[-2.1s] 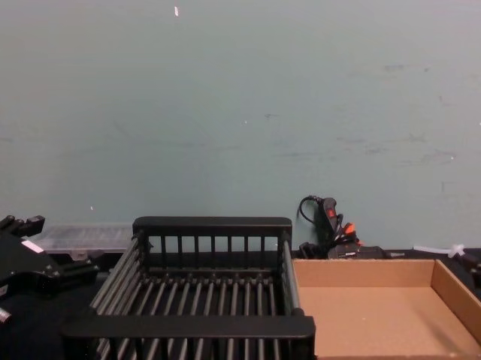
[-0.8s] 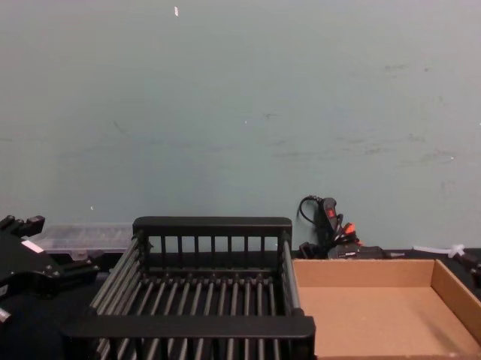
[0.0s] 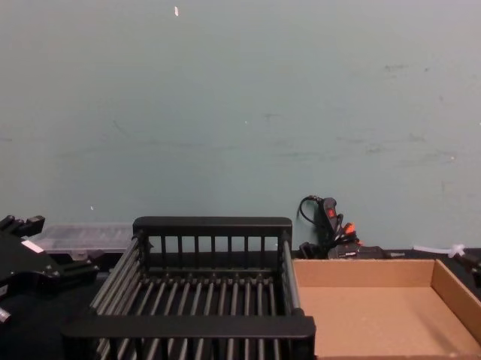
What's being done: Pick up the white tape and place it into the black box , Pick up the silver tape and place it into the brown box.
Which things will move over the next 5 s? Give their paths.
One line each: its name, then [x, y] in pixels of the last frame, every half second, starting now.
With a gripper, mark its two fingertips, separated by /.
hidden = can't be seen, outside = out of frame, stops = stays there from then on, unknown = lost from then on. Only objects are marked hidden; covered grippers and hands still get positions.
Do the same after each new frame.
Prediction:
right gripper: [457, 258]/[479, 226] [473, 265]/[479, 231] [476, 307]/[479, 269] [478, 345]/[479, 304] outside outside outside outside outside outside outside

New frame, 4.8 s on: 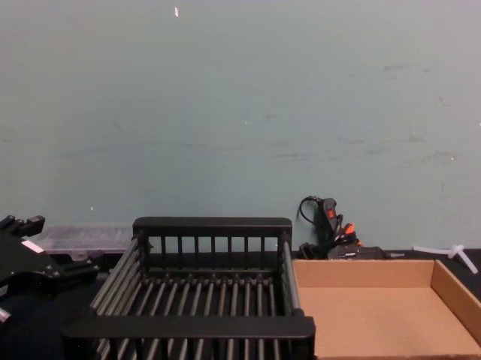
silver tape roll: hidden hidden hidden [449, 300] [421, 253] [392, 252] [389, 278] [393, 303] stops
right gripper: outside outside outside [458, 277]/[469, 270] [430, 232]/[441, 225] [399, 233]/[409, 226] [394, 259]/[404, 252] [387, 262]/[411, 247] [379, 269]/[421, 241] [378, 272]/[431, 237] [387, 270]/[441, 235]

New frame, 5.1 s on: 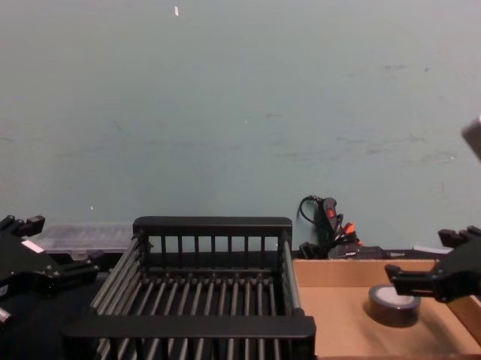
right gripper: [389, 270]/[442, 235] [402, 294]/[454, 250] [440, 315]/[479, 266] [424, 358]/[479, 319] outside outside outside outside outside outside outside

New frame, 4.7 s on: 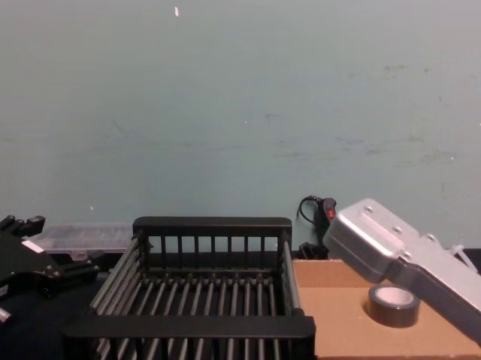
white tape roll: hidden hidden hidden hidden hidden hidden hidden [271, 241] [256, 218] [240, 239] [224, 259]
right gripper: outside outside outside outside outside outside outside [292, 210]/[303, 200] [277, 189]/[286, 181] [259, 211]/[268, 203] [242, 232]/[251, 225]

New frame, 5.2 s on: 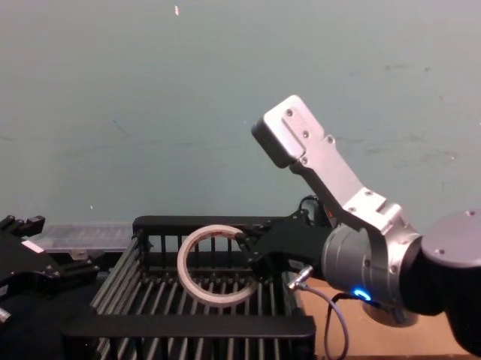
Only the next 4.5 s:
white tape roll: [219, 266] [229, 281] [234, 299] stops
right gripper: [236, 239]/[244, 232] [234, 239]/[247, 229] [224, 247]/[257, 218] [223, 244]/[267, 207] [271, 237]/[322, 199] [351, 229]/[406, 194] [402, 227]/[458, 195] [407, 236]/[463, 204] [412, 244]/[468, 213] [415, 250]/[471, 218]

